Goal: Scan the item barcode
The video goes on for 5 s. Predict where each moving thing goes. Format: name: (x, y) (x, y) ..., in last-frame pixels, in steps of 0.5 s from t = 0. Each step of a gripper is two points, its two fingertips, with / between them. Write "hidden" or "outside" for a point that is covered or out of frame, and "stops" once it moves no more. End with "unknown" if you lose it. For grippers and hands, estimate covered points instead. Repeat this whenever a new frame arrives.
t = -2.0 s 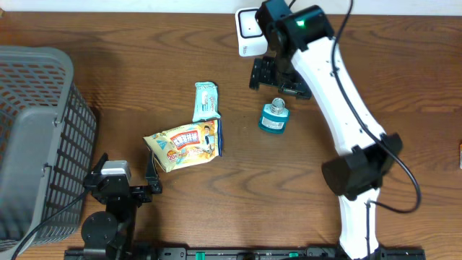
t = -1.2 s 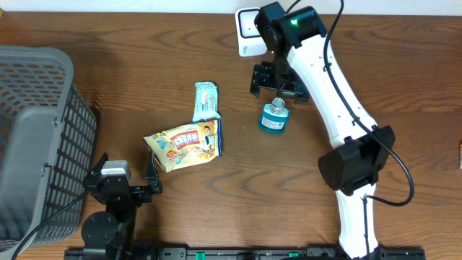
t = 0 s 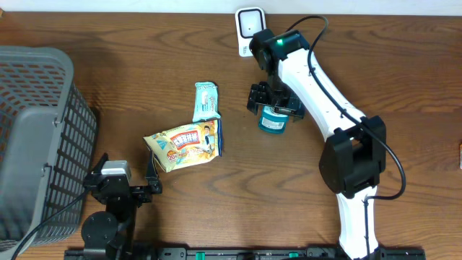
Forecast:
blue mouthwash bottle: (274, 117) (274, 118) (275, 119) (263, 115) (267, 130) (276, 149) (271, 145) (273, 142) (275, 145) (277, 149) (279, 154)
robot's right gripper: (258, 113)/(291, 120) (264, 113)/(286, 118) (264, 115)/(286, 120) (250, 107)/(269, 114) (264, 124)/(284, 128) (274, 151)/(294, 155) (271, 137)/(285, 152) (273, 131)/(285, 148) (273, 138)/(285, 154) (278, 141)/(291, 156) (280, 144)/(293, 158)

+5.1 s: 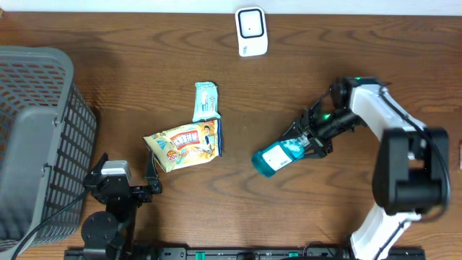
blue mouthwash bottle: (279, 155) (290, 134) (293, 107) (287, 86) hidden (274, 106) (272, 111) (275, 107) stops
robot's right gripper: (282, 141)/(295, 155) (297, 133)/(317, 144) (286, 97)/(309, 104) (285, 75)/(308, 81) (283, 76)/(304, 83) (266, 95)/(287, 99) (264, 99)/(285, 103) (267, 95)/(293, 97) (265, 98)/(301, 98) (262, 99)/(297, 78) (260, 107)/(287, 84)

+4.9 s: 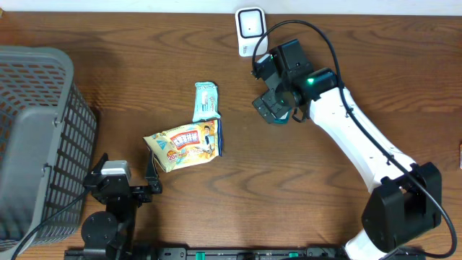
blue mouthwash bottle: (276, 108) (278, 105) (280, 112) (282, 100) (262, 129) hidden hidden hidden hidden (258, 17) (309, 23)
robot's left gripper: (108, 154)/(150, 153) (108, 154)/(150, 153) (108, 154)/(150, 153) (108, 154)/(150, 153) (108, 154)/(150, 153) (108, 154)/(150, 153) (110, 158)/(152, 156) (121, 194)/(159, 193) stops
robot's right gripper: (260, 107)/(288, 84) (270, 102)/(282, 92) (272, 106)/(280, 100) (274, 83)/(284, 76) (254, 128)/(261, 123) (254, 127)/(261, 121) (273, 56)/(285, 51) (265, 28)/(275, 23) (248, 2)/outside (245, 18)/(249, 11) (302, 17)/(311, 10)

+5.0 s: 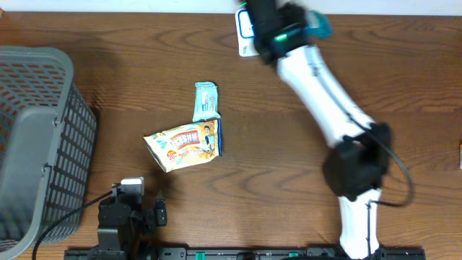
blue mouthwash bottle: (309, 23) (384, 54) (442, 108) (450, 113) (447, 130) hidden (447, 130) stops
small teal wipes packet: (206, 102) (206, 102) (206, 102) (206, 102) (206, 102) (206, 102) (206, 102) (206, 102) (206, 102) (214, 108) (236, 124)
robot's right gripper: (302, 17)/(311, 10) (389, 42)/(402, 42) (448, 93)/(460, 96) (448, 95)/outside (438, 93)/outside (355, 69)/(383, 82) (251, 74)/(277, 79) (203, 93)/(229, 93) (206, 100)/(220, 101) (208, 103)/(215, 104) (216, 109)/(216, 109)

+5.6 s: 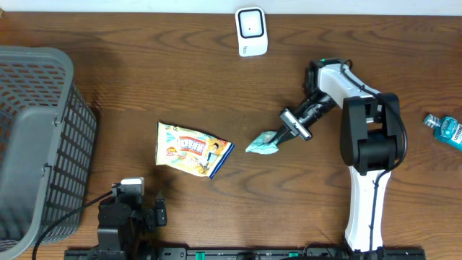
small teal wipes packet: (263, 143) (264, 146) (258, 151) (254, 143) (270, 128) (286, 138) (284, 147) (284, 144) (280, 130) (274, 106) (282, 92)
robot's right gripper: (271, 145)/(271, 145) (274, 147)/(274, 147) (265, 152)/(265, 152) (262, 146)/(262, 146) (272, 120)/(272, 120) (287, 145)/(287, 145) (284, 147)/(284, 147) (284, 147)/(284, 147) (285, 138)/(285, 138) (275, 103)/(275, 103) (287, 105)/(287, 105)

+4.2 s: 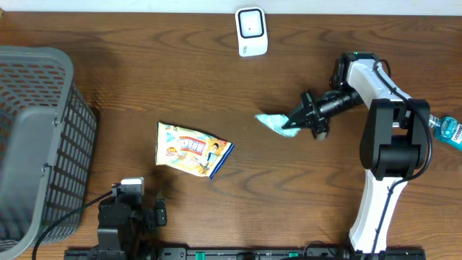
small teal wipes packet: (278, 124) (272, 93) (288, 92) (281, 95) (275, 98) (275, 98) (273, 98) (271, 103) (277, 111) stops
robot's right gripper: (282, 126)/(282, 126) (278, 97)/(278, 97) (295, 97)/(295, 97) (273, 65)/(273, 65) (264, 68)/(280, 70) (273, 77)/(293, 74) (273, 90)/(283, 88) (272, 95)/(279, 94) (283, 107)/(286, 108) (277, 89)/(306, 99) (281, 114)/(294, 117)

